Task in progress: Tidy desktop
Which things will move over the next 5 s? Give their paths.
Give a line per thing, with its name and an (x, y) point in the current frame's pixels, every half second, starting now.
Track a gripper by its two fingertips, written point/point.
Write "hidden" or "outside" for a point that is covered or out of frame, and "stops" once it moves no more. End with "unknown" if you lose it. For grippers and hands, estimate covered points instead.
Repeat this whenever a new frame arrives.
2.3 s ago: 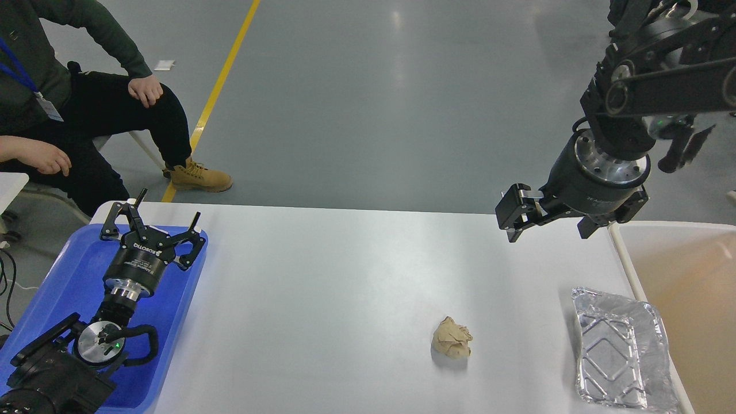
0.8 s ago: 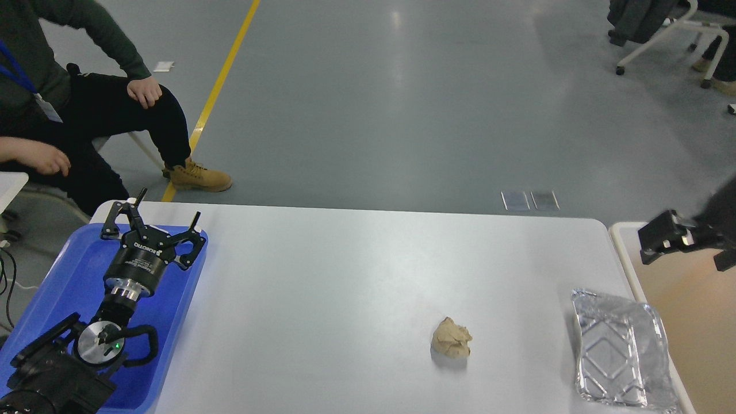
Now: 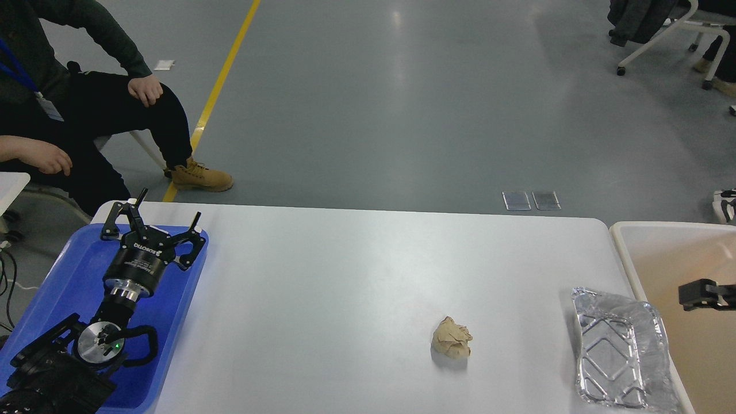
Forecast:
aluminum foil tray: (622, 350) (622, 350) (622, 350) (622, 350) (632, 356) (637, 356) (656, 336) (693, 294) (712, 234) (730, 175) hidden
robot's right gripper: (687, 251)/outside (658, 275)/(715, 283) (642, 294)/(696, 303) (644, 299)/(690, 307) (660, 306)/(676, 308) (655, 302)/(655, 302) (675, 286)/(675, 286) outside outside outside outside

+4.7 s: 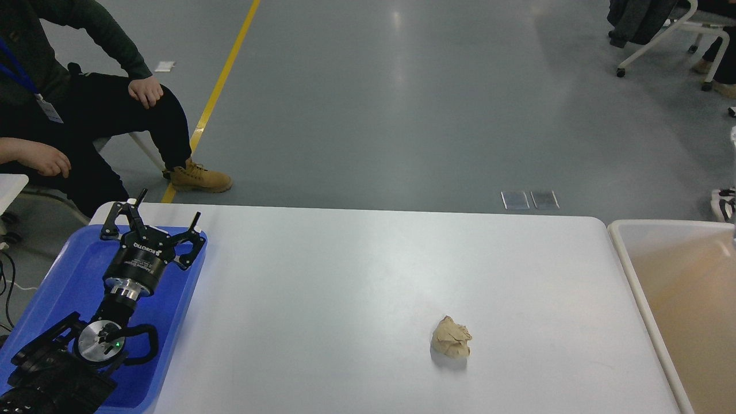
aluminum foil tray: hidden (734, 170) (725, 246) (716, 286) (698, 299) hidden hidden hidden hidden hidden hidden
robot's right gripper: outside outside outside outside outside outside outside outside outside (661, 92)/(704, 126) (580, 100)/(632, 122)

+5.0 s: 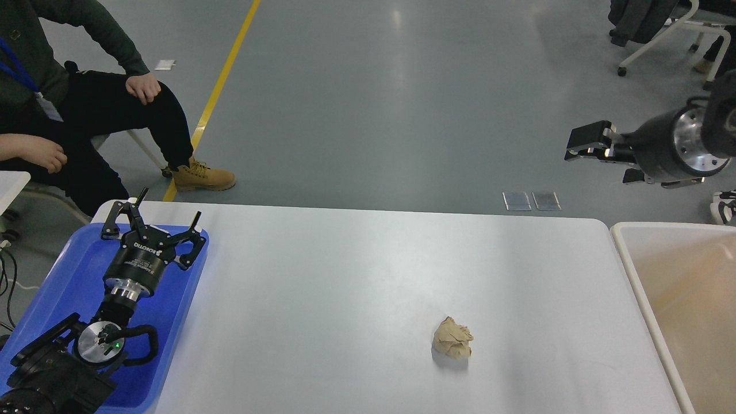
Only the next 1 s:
robot's right gripper: (576, 100)/(629, 122) (498, 136)/(555, 145) (451, 192)/(508, 191)

